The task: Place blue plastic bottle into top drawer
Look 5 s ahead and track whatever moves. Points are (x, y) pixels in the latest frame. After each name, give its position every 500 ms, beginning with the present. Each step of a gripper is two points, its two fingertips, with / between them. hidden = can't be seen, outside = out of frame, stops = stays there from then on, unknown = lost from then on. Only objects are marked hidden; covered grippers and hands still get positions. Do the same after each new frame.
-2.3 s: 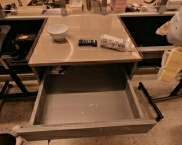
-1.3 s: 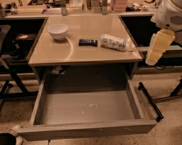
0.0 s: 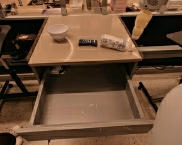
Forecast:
clear plastic bottle with blue label: (117, 43) (117, 43) (117, 43) (117, 43) (117, 43) (117, 43) (117, 43) (117, 43) (117, 39) (122, 39) (123, 43)
robot gripper: (135, 38)/(137, 19) (129, 40)/(131, 24) (124, 44)/(127, 29) (121, 48)/(124, 33) (118, 51)/(122, 35) (117, 52)/(121, 36) (117, 51)/(121, 38) (118, 49)/(121, 39) (119, 46)/(121, 37) (124, 46)/(126, 36) (126, 51)/(128, 41)

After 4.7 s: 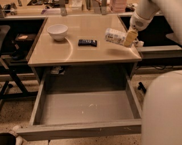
clear plastic bottle with blue label: (123, 39) (123, 46) (123, 48) (122, 51) (117, 61) (111, 70) (101, 80) (92, 87) (90, 89) (87, 91) (84, 93)
robot gripper: (126, 46)/(128, 36) (126, 54)/(128, 43) (127, 57)/(129, 46) (126, 60)/(128, 49) (121, 70)/(123, 58) (116, 79)/(119, 67) (106, 90)/(109, 78) (97, 96)/(100, 85) (94, 98)/(97, 87) (89, 100)/(93, 90) (85, 101)/(90, 92)

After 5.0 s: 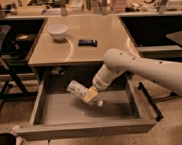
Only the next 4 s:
clear plastic bottle with blue label: (84, 93) (84, 95) (84, 97) (84, 97) (84, 97) (86, 96) (85, 98) stops
robot gripper: (85, 101)/(90, 92) (84, 103)/(89, 94) (84, 104)/(89, 96) (84, 104)/(89, 96) (84, 104)/(89, 96) (86, 103)/(90, 95) (81, 106)/(90, 92) (84, 103)/(93, 90) (88, 101)/(95, 87)

